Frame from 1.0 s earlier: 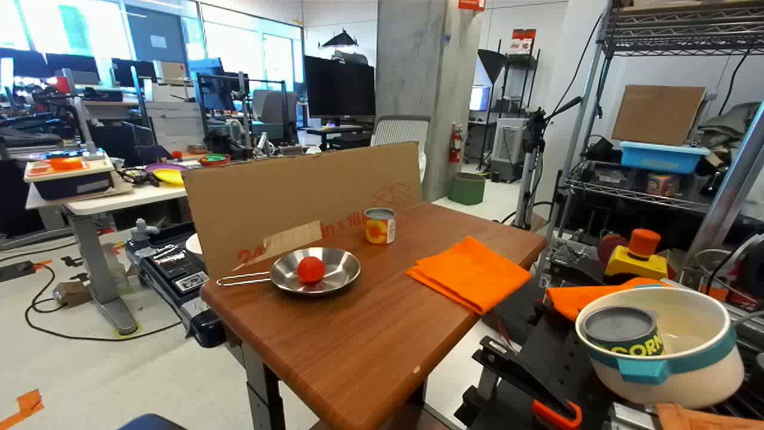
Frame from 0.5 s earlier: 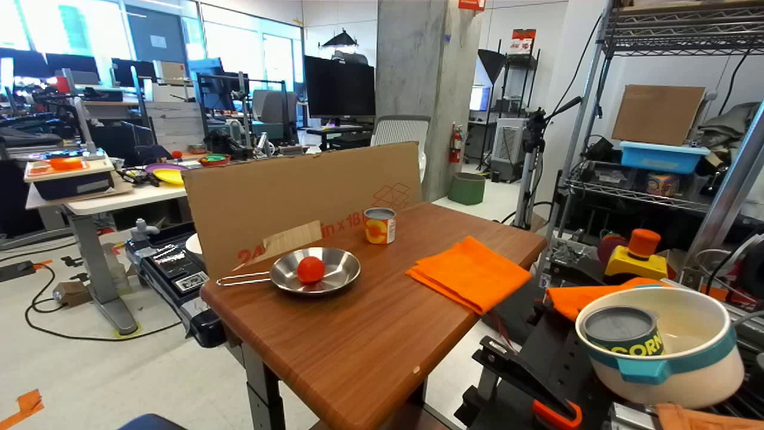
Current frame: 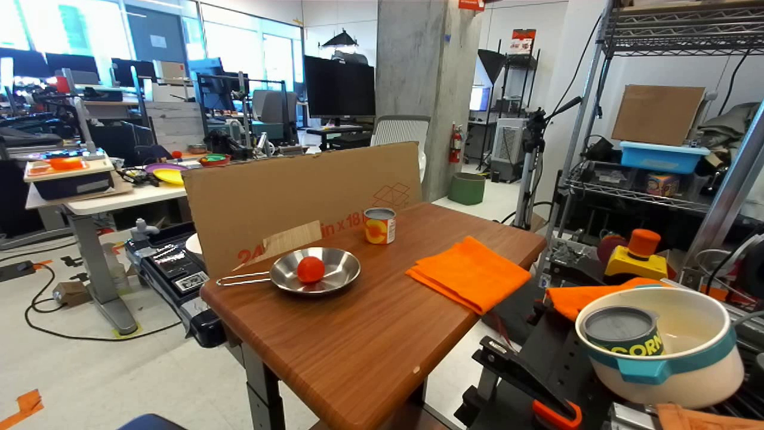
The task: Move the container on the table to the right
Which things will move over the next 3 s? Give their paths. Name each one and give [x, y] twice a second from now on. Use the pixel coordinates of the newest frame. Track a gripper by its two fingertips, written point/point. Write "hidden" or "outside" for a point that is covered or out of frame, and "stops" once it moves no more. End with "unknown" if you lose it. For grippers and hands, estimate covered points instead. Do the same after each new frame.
small fruit can: [380, 226] [380, 226] [380, 226] [380, 226] [382, 225] [393, 222] [399, 220]
black robot gripper: outside outside [324, 156]/[374, 157] [319, 193]/[365, 192] [320, 222]/[363, 218] [340, 225]/[379, 220] [352, 227]/[389, 221]

